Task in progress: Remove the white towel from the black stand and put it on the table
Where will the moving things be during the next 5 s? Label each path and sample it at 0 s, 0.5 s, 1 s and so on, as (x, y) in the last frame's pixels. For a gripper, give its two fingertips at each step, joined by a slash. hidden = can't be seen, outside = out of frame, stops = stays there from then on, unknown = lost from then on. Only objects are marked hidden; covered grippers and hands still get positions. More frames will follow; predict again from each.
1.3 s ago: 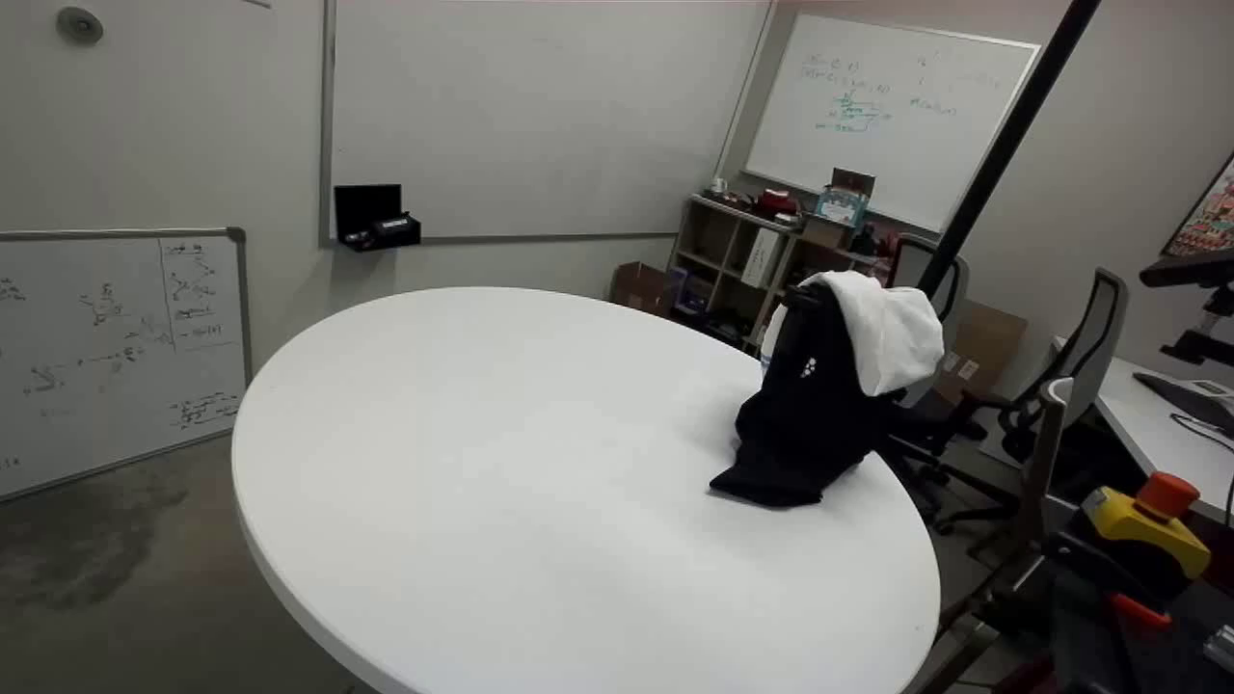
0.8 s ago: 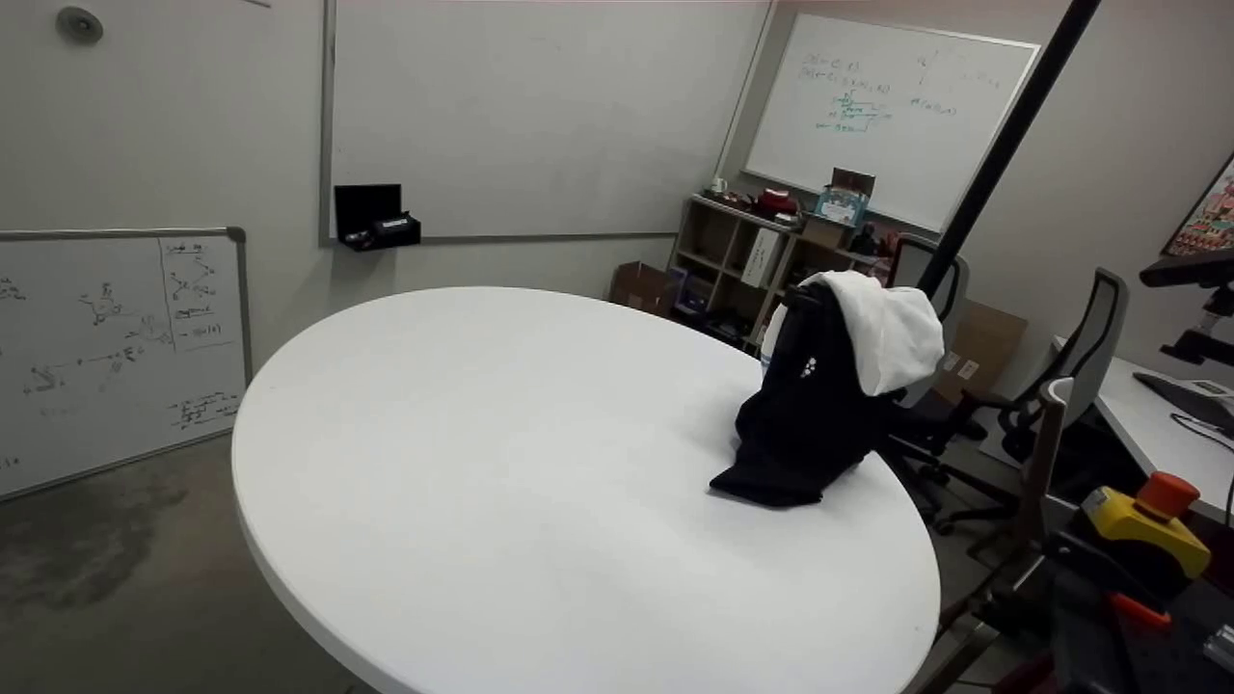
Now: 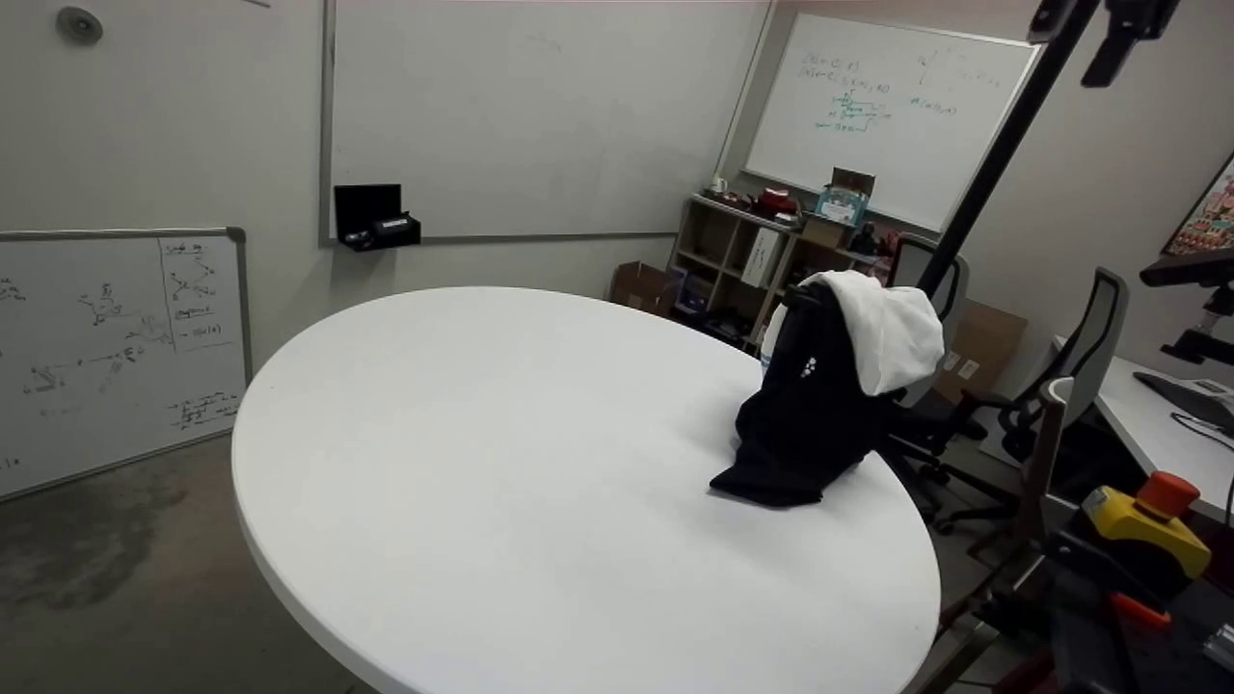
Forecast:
white towel with blue stripes: (868, 328) (868, 328) (868, 328) (868, 328) (868, 328) (868, 328) (868, 328) (862, 316) (843, 280) (810, 226) (828, 251)
gripper: (1090, 90)/(1037, 51) (961, 169)/(897, 132) (903, 220)/(839, 191) (898, 249)/(835, 229) (909, 273)/(846, 257) (897, 286)/(835, 272) (872, 297)/(832, 289) (854, 294)/(848, 293) (857, 261)/(852, 259) (877, 119)/(871, 115) (906, 51)/(900, 46)

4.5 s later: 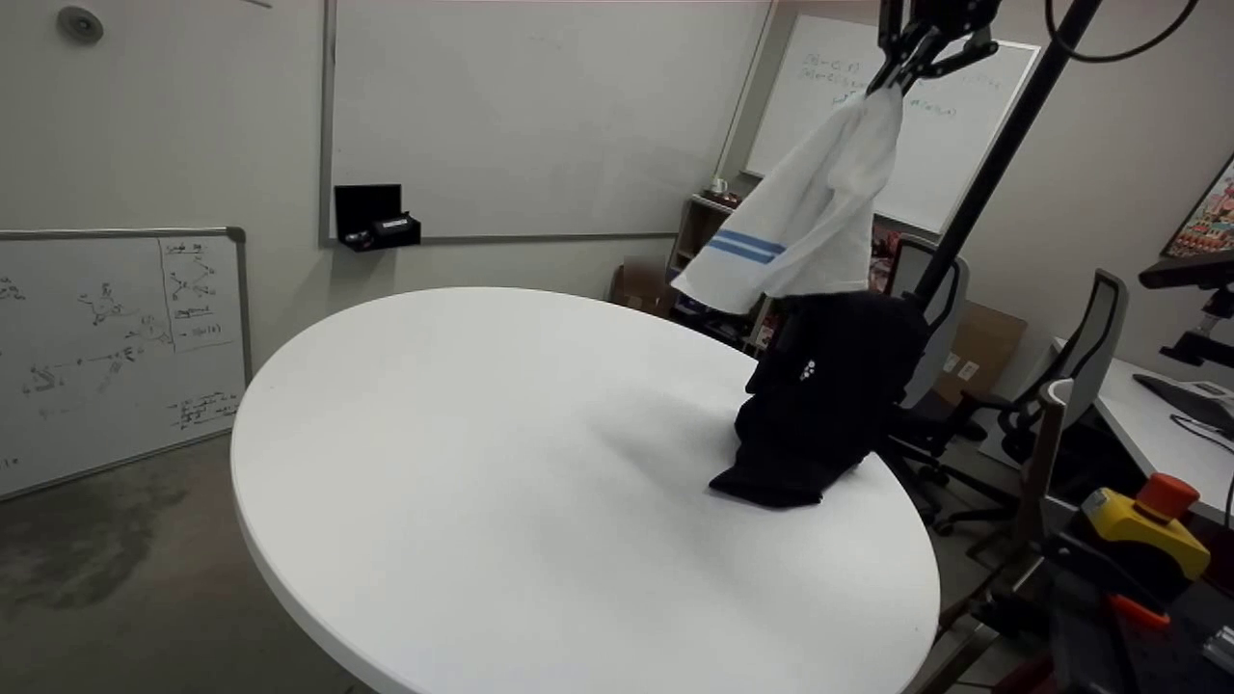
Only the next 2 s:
white towel with blue stripes: (806, 220) (830, 253) (821, 307) (730, 449) (652, 574)
gripper: (879, 109)/(873, 105) (907, 55)/(901, 49) (896, 151)/(890, 147) (855, 220)/(825, 204) (943, 249)/(878, 234)

